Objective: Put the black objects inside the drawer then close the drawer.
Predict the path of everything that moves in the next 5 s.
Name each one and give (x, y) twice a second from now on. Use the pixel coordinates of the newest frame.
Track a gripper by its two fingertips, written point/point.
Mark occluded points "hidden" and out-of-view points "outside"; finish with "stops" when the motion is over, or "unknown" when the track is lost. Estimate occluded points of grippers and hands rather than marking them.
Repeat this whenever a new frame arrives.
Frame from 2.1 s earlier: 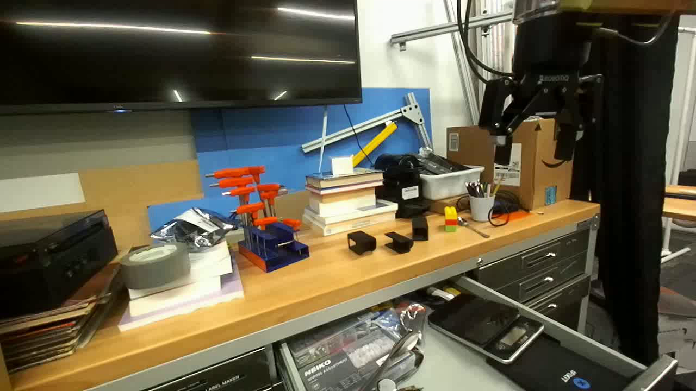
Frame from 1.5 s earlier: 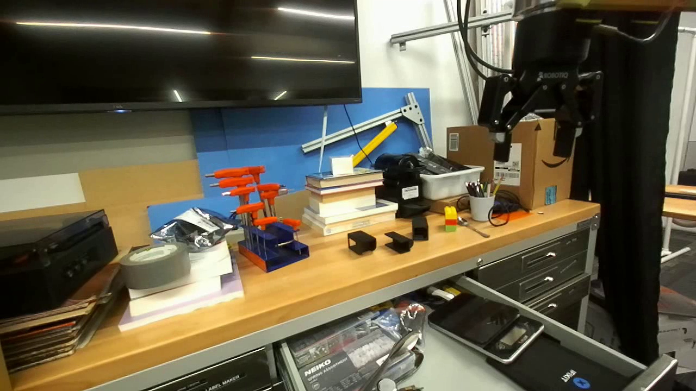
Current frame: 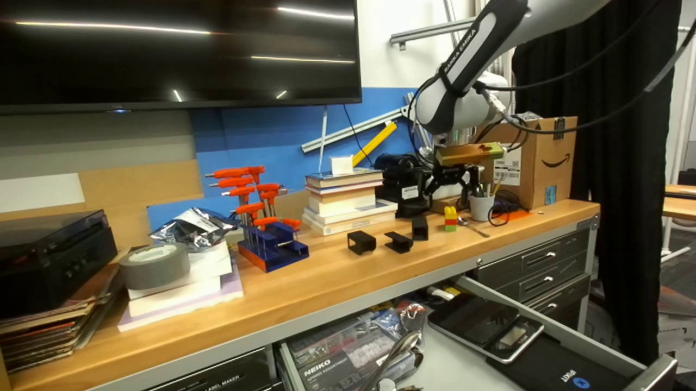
black rectangular tube piece: (420, 228) (420, 228) (420, 228) (420, 228) (423, 228) (424, 229) (430, 229) (445, 262) (460, 295) (466, 323) (449, 338)
gripper: (464, 203)/(433, 207) (446, 209)/(416, 211) (438, 217)/(408, 219) (435, 226)/(406, 228) (432, 231)/(416, 233) (434, 232)/(419, 234) (440, 231)/(424, 234) (457, 244)/(441, 246) (469, 292)/(455, 295) (471, 323)/(460, 331) (458, 335)/(448, 344)

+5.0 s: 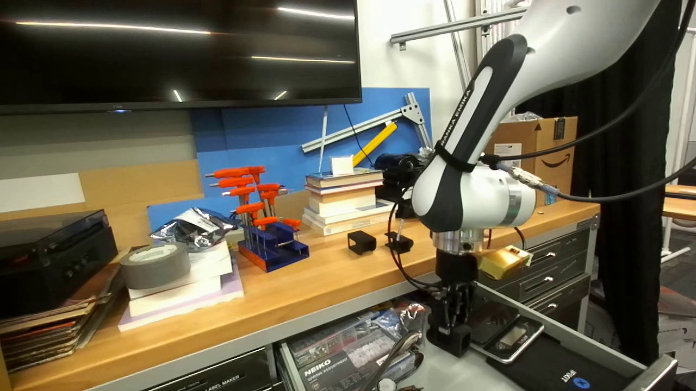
gripper: (458, 335)/(448, 344) (451, 341)/(440, 349) (457, 337)/(445, 345) (458, 338)/(445, 347) (459, 329)/(435, 343) (441, 282)/(416, 294) (419, 239)/(396, 250) (409, 227)/(388, 237) (409, 235)/(388, 246) (411, 239)/(389, 249) (406, 244)/(393, 250)

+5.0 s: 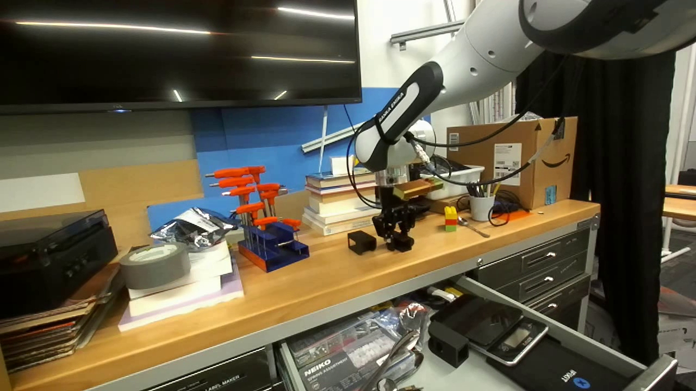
black plastic bracket: (400, 242) (402, 244) (418, 246) (444, 256) (470, 291) (487, 321) (498, 342) (505, 356) (508, 372) (501, 383) (501, 383)
gripper: (406, 244)/(393, 250) (407, 247)/(398, 251) (424, 247)/(414, 251) (450, 260)/(438, 264) (475, 291)/(462, 295) (490, 322)/(476, 326) (500, 343)/(486, 346) (513, 360)/(500, 363) (518, 369)/(503, 373) (525, 360)/(491, 367) (496, 314)/(465, 322)

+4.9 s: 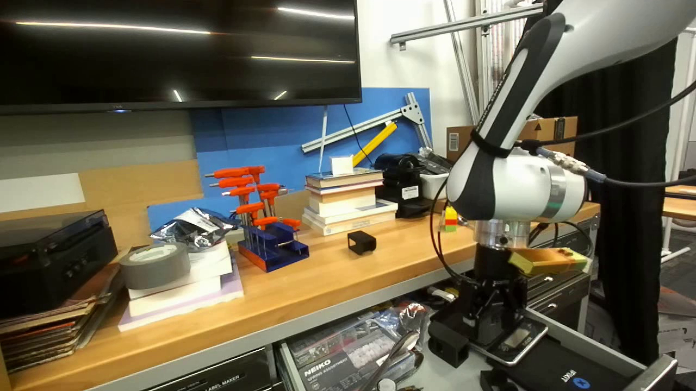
black rectangular tube piece: (362, 242) (362, 242) (362, 242) (362, 242) (362, 242) (362, 242) (362, 242) (362, 242) (376, 243) (391, 243) (411, 271)
gripper: (507, 331)/(474, 339) (466, 264)/(439, 273) (427, 226)/(404, 235) (390, 230)/(367, 239) (368, 234)/(346, 243) (366, 232)/(344, 243) (373, 230)/(351, 243) (378, 240)/(360, 250) (381, 246)/(369, 253) (404, 246)/(392, 253) (435, 252)/(421, 259)

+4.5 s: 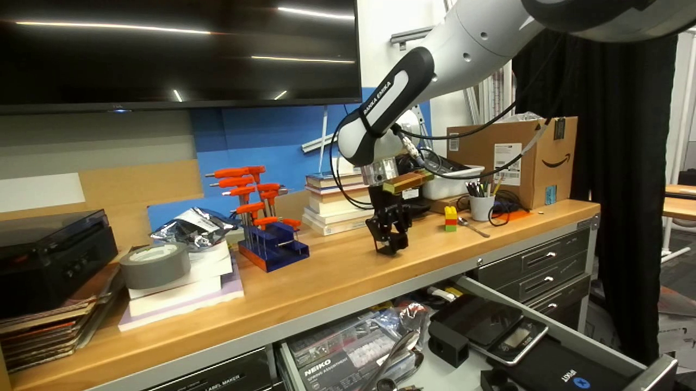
black rectangular tube piece: (391, 243) (412, 273) (432, 302) (451, 330) (447, 347) (449, 354) (452, 359) (451, 372) stops
gripper: (406, 246)/(394, 253) (437, 253)/(422, 260) (458, 288)/(440, 295) (467, 335)/(446, 341) (461, 353)/(440, 357) (463, 363)/(442, 367) (468, 367)/(447, 371) (480, 362)/(440, 368) (485, 359)/(440, 363) (518, 349)/(466, 351) (557, 342)/(499, 345)

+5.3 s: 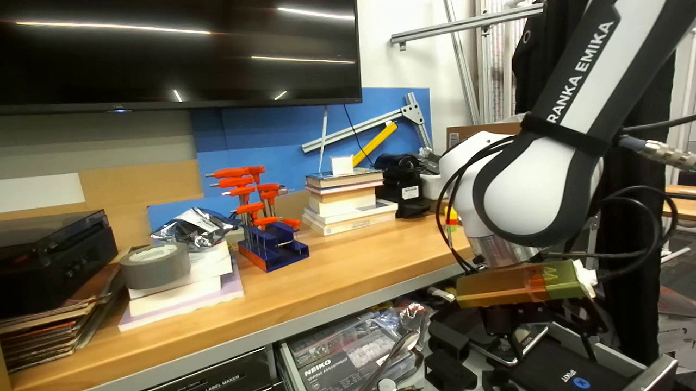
black rectangular tube piece: (448, 344) (448, 344) (448, 344) (448, 344) (442, 337) (426, 323) (408, 310) (396, 302) stops
black plastic bracket: (501, 383) (501, 383) (501, 383) (501, 383) (491, 378) (468, 363) (444, 345) (428, 332) (423, 328) stops
black rectangular tube piece: (450, 375) (450, 375) (450, 375) (450, 375) (442, 367) (424, 350) (404, 332) (392, 320) stops
metal drawer with black front: (457, 356) (457, 356) (457, 356) (457, 356) (450, 353) (434, 347) (416, 341) (403, 335) stops
gripper: (588, 354)/(522, 355) (610, 385)/(536, 377) outside outside outside outside/(491, 373) (511, 376)/(460, 348) (472, 357)/(426, 335) (488, 341)/(439, 330) (508, 306)/(459, 303) (568, 299)/(511, 308)

